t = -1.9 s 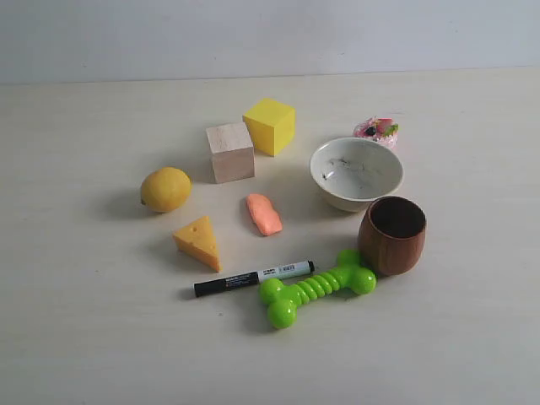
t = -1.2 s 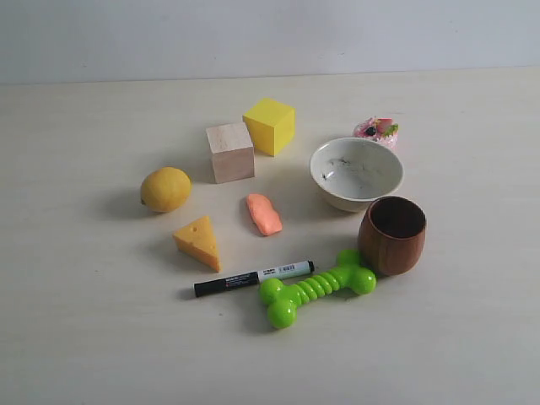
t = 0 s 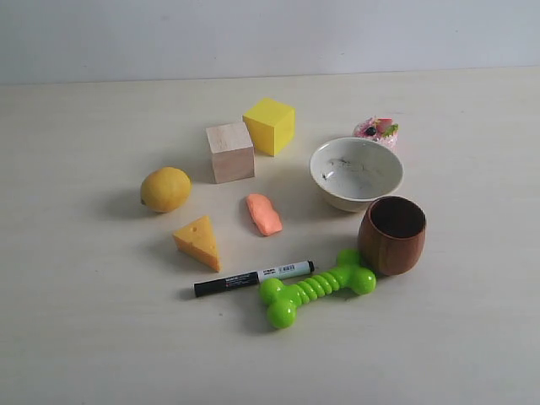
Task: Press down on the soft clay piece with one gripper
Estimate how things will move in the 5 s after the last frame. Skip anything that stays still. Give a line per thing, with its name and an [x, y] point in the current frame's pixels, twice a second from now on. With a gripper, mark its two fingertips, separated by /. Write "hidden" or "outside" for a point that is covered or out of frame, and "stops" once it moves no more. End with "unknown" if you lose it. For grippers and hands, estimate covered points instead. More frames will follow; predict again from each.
robot's left gripper: outside outside [205, 2]/[206, 3] [238, 58]/[238, 58] [254, 96]/[254, 96] [211, 119]/[212, 119] [161, 127]/[161, 128] [211, 124]/[212, 124] [250, 132]/[251, 132] [245, 167]/[245, 167] [276, 177]/[276, 178]

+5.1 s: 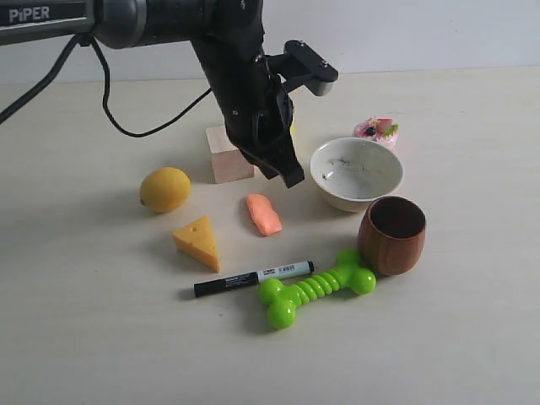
robot's left gripper: [275, 176]/[275, 177] [267, 197]/[267, 197] [273, 193]/[273, 193] [277, 210]/[277, 210] [272, 210]/[272, 211] [268, 211]/[268, 212] [265, 221]/[266, 221] [263, 231]/[263, 232] [263, 231]/[263, 231] [264, 227]/[265, 227] [265, 222]/[265, 222]

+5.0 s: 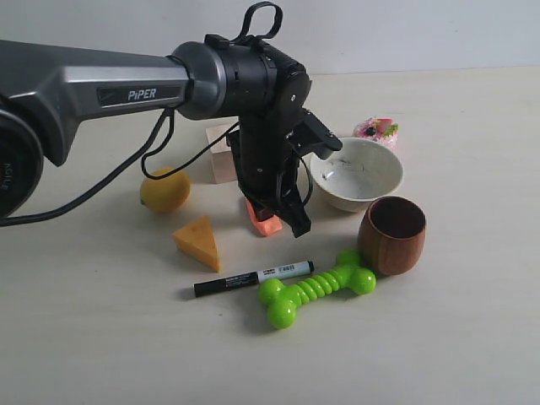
robot's left gripper: [265, 222]/[265, 222] [264, 220]/[264, 221] [262, 215]/[262, 215] [268, 180]/[268, 181] [226, 106]/[227, 106] [74, 32]/[75, 33] outside outside outside outside outside

